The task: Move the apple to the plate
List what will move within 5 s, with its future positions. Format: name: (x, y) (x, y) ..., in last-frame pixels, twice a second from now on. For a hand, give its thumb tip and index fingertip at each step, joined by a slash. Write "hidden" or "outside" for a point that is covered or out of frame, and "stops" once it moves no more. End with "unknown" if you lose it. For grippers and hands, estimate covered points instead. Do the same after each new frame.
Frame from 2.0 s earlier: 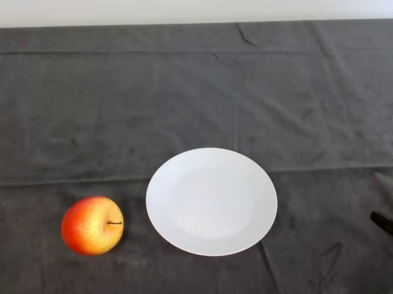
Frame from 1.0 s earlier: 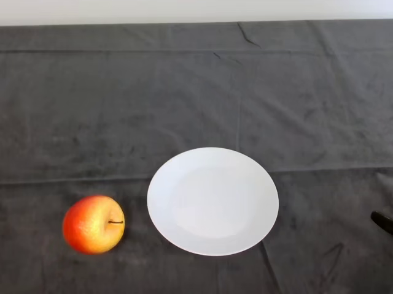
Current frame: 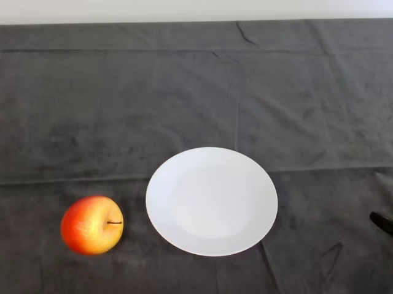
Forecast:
red and yellow apple: (92, 225) (93, 224) (93, 225) (92, 225) (92, 225) (92, 225) (92, 225) (95, 217) (112, 200) (154, 189) (190, 194)
left black robot hand: outside outside outside (33, 272)/(59, 138) (57, 267)/(94, 135) (80, 277)/(122, 146) (88, 275)/(131, 148) (95, 252)/(131, 189) (111, 235)/(142, 173) (153, 222)/(185, 159) (186, 225)/(222, 164)

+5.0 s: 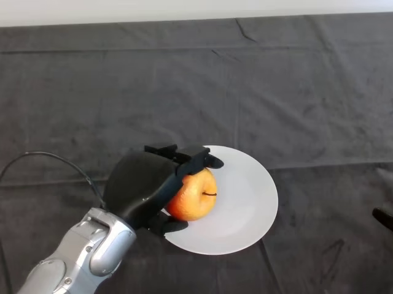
red and yellow apple: (190, 194) (206, 205) (207, 209) (216, 198) (211, 153) (179, 191) (233, 155) (183, 175) (196, 167) (233, 168) (216, 193)
left black robot hand: (186, 225)/(222, 164) (200, 236)/(239, 177) (201, 240)/(241, 182) (201, 239)/(242, 173) (200, 239)/(242, 137) (150, 213)/(181, 88) (0, 227)/(53, 119) outside outside outside outside

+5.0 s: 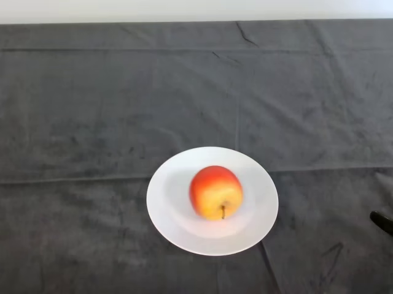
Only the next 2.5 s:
red and yellow apple: (216, 193) (180, 176) (192, 164) (216, 169) (210, 192) (214, 204)

